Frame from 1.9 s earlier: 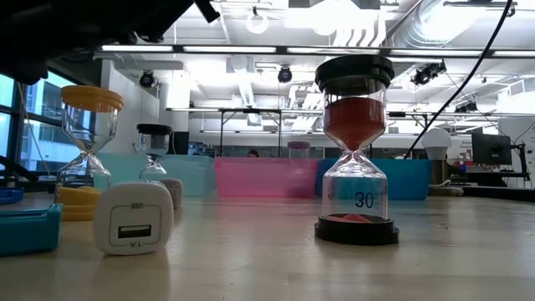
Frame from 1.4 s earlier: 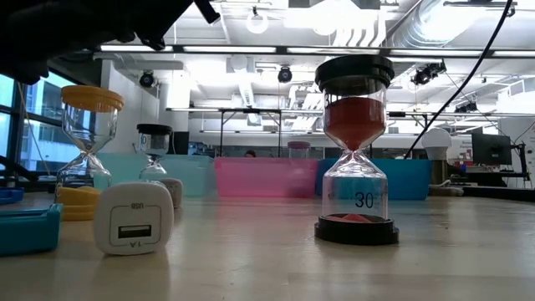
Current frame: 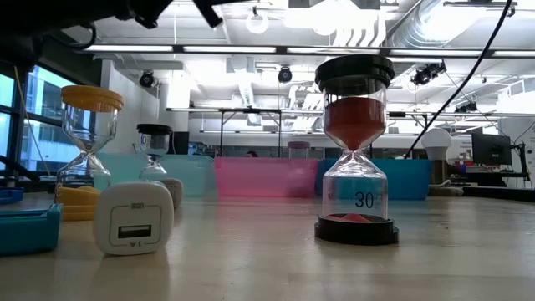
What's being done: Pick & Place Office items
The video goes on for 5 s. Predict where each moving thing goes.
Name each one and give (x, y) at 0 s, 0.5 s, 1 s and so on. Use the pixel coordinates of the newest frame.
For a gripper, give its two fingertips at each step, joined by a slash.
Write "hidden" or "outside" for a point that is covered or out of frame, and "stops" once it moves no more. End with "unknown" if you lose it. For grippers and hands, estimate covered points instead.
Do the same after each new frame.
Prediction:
robot's left gripper: outside outside outside outside outside outside outside outside outside (194, 1)/outside (191, 36)/(194, 33)
robot's right gripper: outside/(199, 3) (196, 2)/(200, 5) (196, 1)/(200, 4) outside/(200, 3) outside outside outside/(197, 0) outside/(198, 1) (196, 1)/(210, 8) (232, 15)/(249, 11) (276, 37)/(292, 30)

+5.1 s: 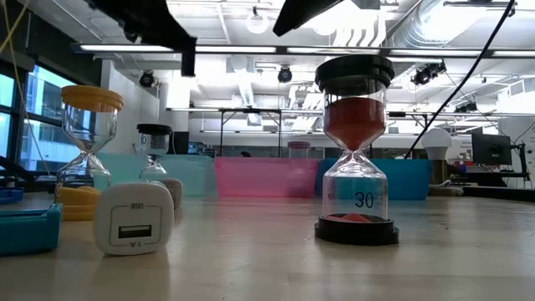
robot's left gripper: (188, 45)/(192, 43) (174, 120)/(179, 119) (164, 154)/(170, 154) (164, 154)/(172, 154) (170, 111)/(172, 108) (151, 69)/(138, 56) (160, 91)/(143, 86) (162, 90)/(146, 84) (159, 90)/(143, 83) (162, 92)/(139, 81) (166, 94)/(141, 84)
robot's right gripper: (277, 34)/(293, 27) (281, 32)/(295, 26) (285, 33)/(297, 29) (285, 33)/(297, 31) (288, 36)/(299, 32) (289, 40)/(300, 35) (291, 40)/(301, 37) stops

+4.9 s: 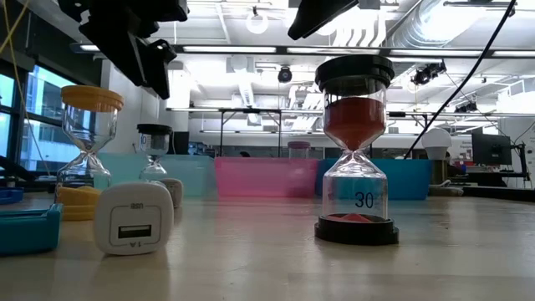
small black-capped hourglass: (155, 163) (155, 163) (155, 163) (155, 163) (155, 163) (155, 163) (155, 163) (156, 161) (183, 130) (228, 80) (236, 117)
robot's left gripper: (166, 94)/(142, 84) (163, 98)/(137, 88) (166, 105)/(141, 99) (169, 115)/(150, 111) (167, 119)/(147, 113) (164, 139)/(144, 137) (168, 143)/(149, 142) (167, 148)/(155, 149) (197, 94)/(189, 92) (230, 73)/(231, 68) (239, 120)/(242, 118)

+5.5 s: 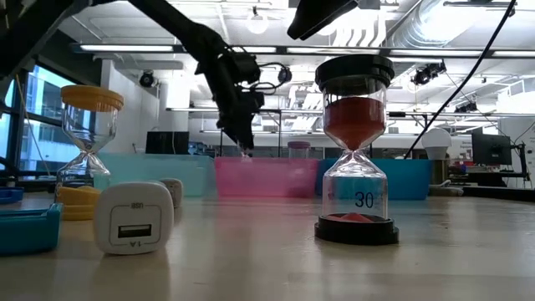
small black-capped hourglass: (244, 154) (245, 171) stops
robot's left gripper: (243, 144)/(247, 143) (241, 153)/(247, 152) (241, 154)/(248, 153) (243, 143)/(250, 142) (242, 91)/(249, 85) (205, 84)/(207, 76) (197, 85)/(200, 76) (198, 83)/(200, 74) (198, 83)/(199, 74) (198, 81)/(200, 71) (199, 80)/(199, 69)
robot's right gripper: (291, 40)/(301, 41) (294, 56)/(302, 53) (293, 57)/(301, 55) (293, 57)/(301, 55) (304, 61)/(308, 59) (384, 27)/(383, 51) outside outside outside outside outside

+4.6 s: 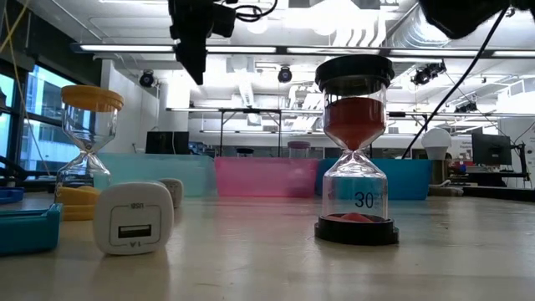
dark gray boxy item: hidden hidden hidden hidden (483, 35) (393, 52) (361, 77) (364, 127) hidden hidden hidden
robot's left gripper: (198, 81)/(199, 70) (199, 80)/(199, 69) (199, 80)/(199, 69) (199, 80)/(199, 69) (199, 80)/(199, 69) (186, 82)/(185, 71) (160, 115)/(154, 107) (172, 122)/(170, 115) (175, 115)/(169, 104) (174, 106)/(163, 94) (171, 104)/(159, 92)
robot's right gripper: outside outside outside outside (452, 61)/(470, 81) (364, 60)/(378, 67) (337, 108)/(348, 113) (340, 155)/(351, 158) (345, 180)/(357, 180) (348, 180)/(364, 181) (335, 165)/(359, 167)

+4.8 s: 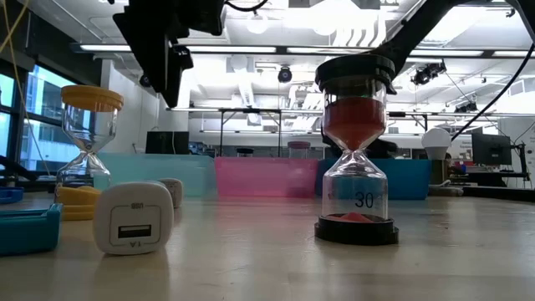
robot's left gripper: (171, 104)/(159, 92) (167, 111)/(155, 103) (147, 113)/(132, 111) (99, 85)/(70, 78) (50, 45)/outside (48, 57)/outside (65, 78)/(22, 85) (86, 69)/(61, 69) (98, 75)/(90, 76) (103, 98)/(100, 103) (109, 100)/(106, 104)
robot's right gripper: (339, 178)/(364, 178) (329, 124)/(350, 133) (315, 41)/(328, 65) outside/(314, 0) outside outside/(298, 8) outside/(293, 4) outside/(293, 4) outside/(292, 1) outside/(293, 4) outside/(295, 10)

